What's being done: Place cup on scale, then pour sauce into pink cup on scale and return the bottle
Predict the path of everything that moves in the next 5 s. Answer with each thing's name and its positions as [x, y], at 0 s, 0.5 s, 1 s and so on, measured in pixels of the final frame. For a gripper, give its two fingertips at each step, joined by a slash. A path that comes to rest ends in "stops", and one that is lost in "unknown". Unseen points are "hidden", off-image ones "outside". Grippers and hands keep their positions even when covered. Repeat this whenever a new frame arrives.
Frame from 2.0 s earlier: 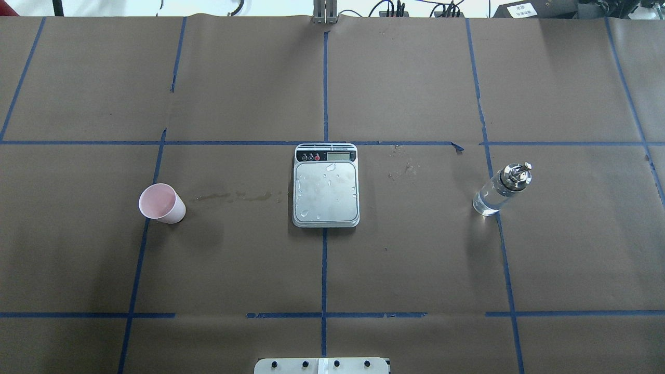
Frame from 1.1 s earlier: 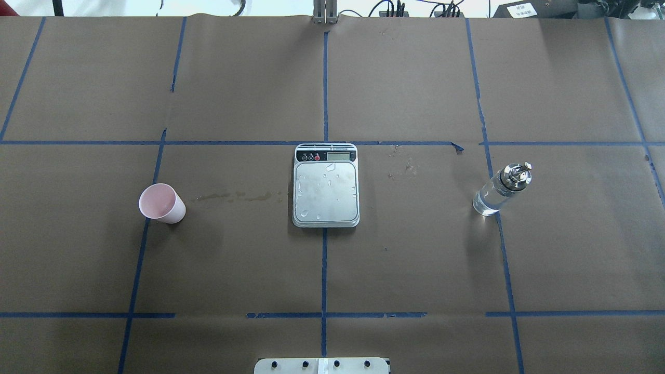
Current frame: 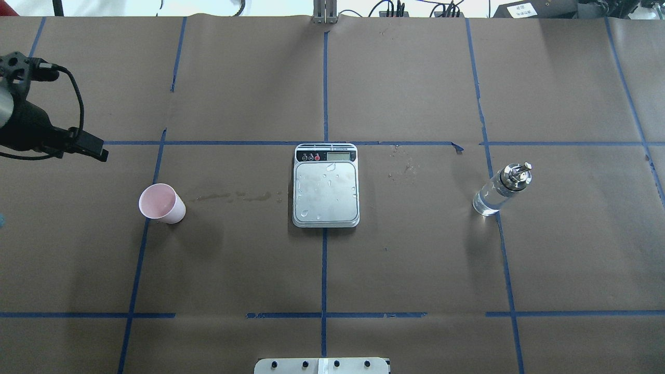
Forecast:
pink cup: [162, 204] [162, 204] [162, 204] [162, 204] [162, 204] [163, 204] [167, 191] [206, 159] [283, 148] [319, 172] [322, 178]
robot's left gripper: [65, 154]/[106, 157] [117, 191]/[158, 188] [126, 194]/[165, 191] [124, 196]/[163, 193] [128, 203]/[166, 200] [136, 206]/[162, 204] [151, 199]/[152, 199] [177, 154]/[179, 154] [273, 155]/[275, 154] [303, 180]/[304, 179] [305, 184]/[307, 184]

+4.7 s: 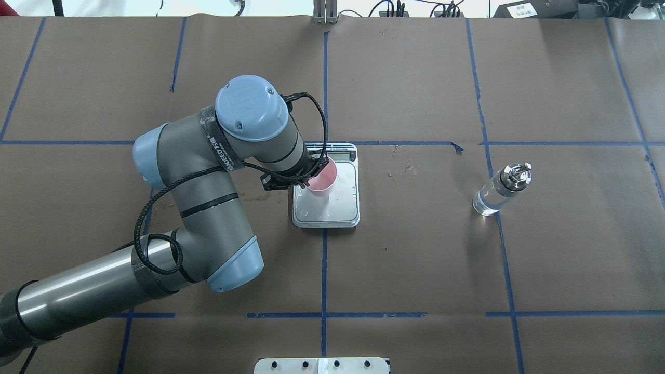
robot's left gripper: [304, 182]/[305, 182] [306, 185]/[308, 184] [300, 186]/[319, 179] [258, 159]/[302, 145] [195, 105]/[242, 92] [131, 77]/[180, 69] [98, 68]/[148, 62] [89, 72]/[139, 67] stops
robot's right gripper: outside outside outside outside [633, 104]/outside [565, 158]/[614, 167] [524, 202]/[572, 207] [500, 203]/[542, 205] [485, 198]/[525, 199] [476, 197]/[516, 197] [480, 190]/[520, 189]

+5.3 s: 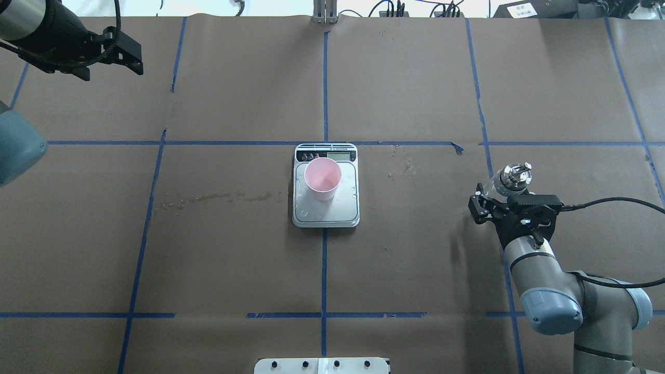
clear glass bottle with metal spout: [501, 190] [486, 172] [472, 154] [458, 138] [448, 136] [421, 146] [412, 158] [407, 159] [403, 150] [400, 141] [400, 138]
robot's left gripper: [90, 75]/[140, 70] [92, 76]/[141, 70] [89, 75]/[138, 72] [28, 67]/[77, 79] outside outside outside outside stops
robot's right gripper: [479, 185]/[519, 185] [476, 171]/[504, 170] [465, 151]/[495, 147] [440, 135]/[471, 127] [436, 133]/[465, 117] [421, 142]/[443, 124] [408, 154]/[423, 136] [403, 156]/[414, 138] [404, 148]/[409, 129] [404, 138]/[403, 119] [405, 129]/[399, 110]

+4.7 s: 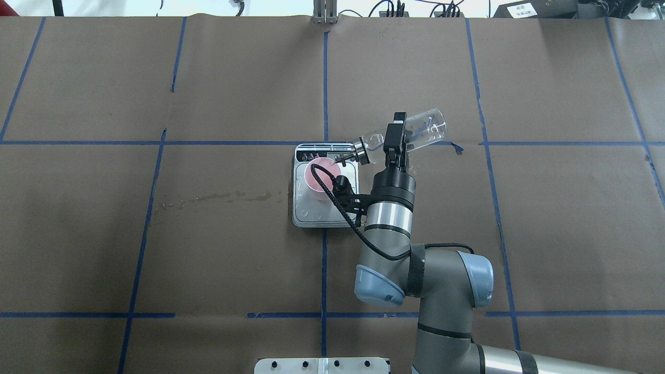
clear glass bottle with metal spout: [399, 137] [401, 139] [403, 140] [405, 142] [395, 151] [380, 149] [429, 139] [484, 132] [510, 143] [507, 168] [509, 172]
robot's right gripper: [403, 134]/[400, 115] [407, 127]/[399, 108] [409, 128]/[404, 109] [407, 138]/[409, 119] [391, 148]/[403, 129] [372, 148]/[395, 132] [401, 122]/[431, 117] [468, 127]/[497, 131] [488, 137]/[516, 143] [487, 156]/[514, 162] [491, 160]/[518, 166]

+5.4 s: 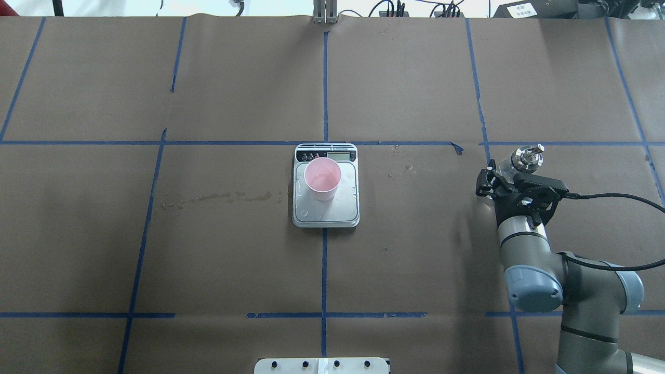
robot's right gripper: [493, 162]/[520, 168] [491, 166]/[518, 171] [484, 168]/[523, 176] [485, 179]/[526, 185] [495, 190]/[537, 193] [492, 202]/[537, 205] [520, 213]/[568, 212] [572, 174]/[624, 168] outside outside outside

